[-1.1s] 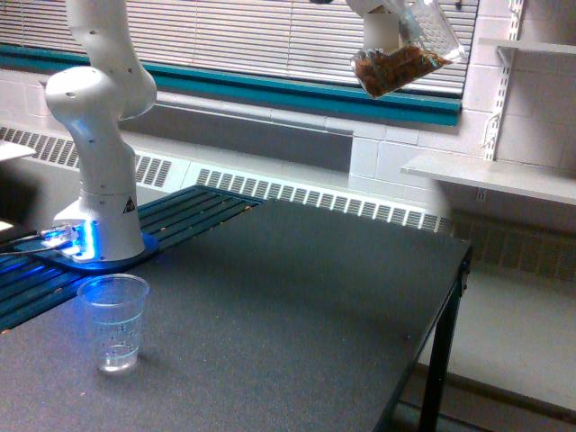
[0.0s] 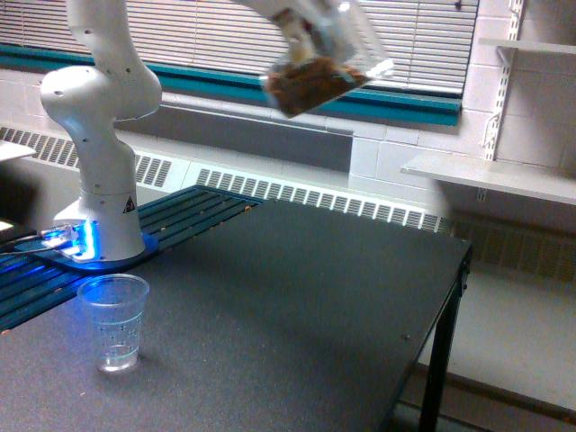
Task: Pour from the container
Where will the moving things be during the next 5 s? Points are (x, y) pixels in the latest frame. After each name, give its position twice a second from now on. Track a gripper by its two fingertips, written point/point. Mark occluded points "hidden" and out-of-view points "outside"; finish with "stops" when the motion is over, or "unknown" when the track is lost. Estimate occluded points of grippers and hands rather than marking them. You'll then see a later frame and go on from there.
clear plastic container: (326, 59) (230, 79) (150, 123) (96, 163) (72, 190) (60, 202) (58, 208) (51, 213) (47, 216) stops
brown nuts: (311, 85) (210, 105) (128, 148) (77, 182) (57, 206) (43, 215) (41, 219) (40, 222) (40, 226) (43, 229) (51, 241)
gripper: (317, 79)/(321, 81) (221, 101)/(226, 103) (139, 146)/(144, 148) (86, 180)/(91, 181) (70, 206)/(74, 206) (50, 210)/(55, 211) (57, 216)/(60, 217) (50, 220)/(53, 220) (48, 222)/(51, 223) (45, 220)/(47, 221) (44, 220)/(47, 221)

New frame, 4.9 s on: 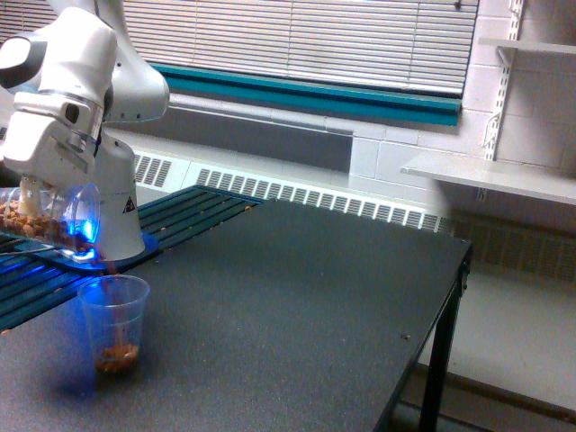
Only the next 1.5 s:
brown nuts: (45, 231) (73, 278) (101, 324) (118, 352)

